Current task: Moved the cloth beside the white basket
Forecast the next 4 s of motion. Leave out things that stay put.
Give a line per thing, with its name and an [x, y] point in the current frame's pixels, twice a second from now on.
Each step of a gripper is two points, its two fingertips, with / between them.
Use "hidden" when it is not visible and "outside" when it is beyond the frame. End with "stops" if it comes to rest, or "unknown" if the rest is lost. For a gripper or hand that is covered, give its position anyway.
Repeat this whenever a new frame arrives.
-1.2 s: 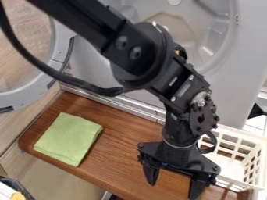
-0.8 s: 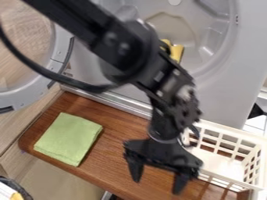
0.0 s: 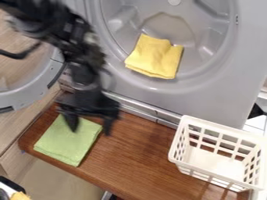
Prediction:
green folded cloth: [68, 139] [68, 139] [68, 139] [80, 141] [100, 146] [116, 154] [128, 164] [138, 172] [138, 172]
black robot gripper: [74, 132]/[107, 135] [49, 130]/[77, 134] [49, 140]/[76, 144] [62, 146]/[88, 151] [83, 150]/[109, 156] [99, 154]/[126, 161] [110, 158]/[140, 166] [120, 158]/[152, 166] [125, 140]/[158, 147]

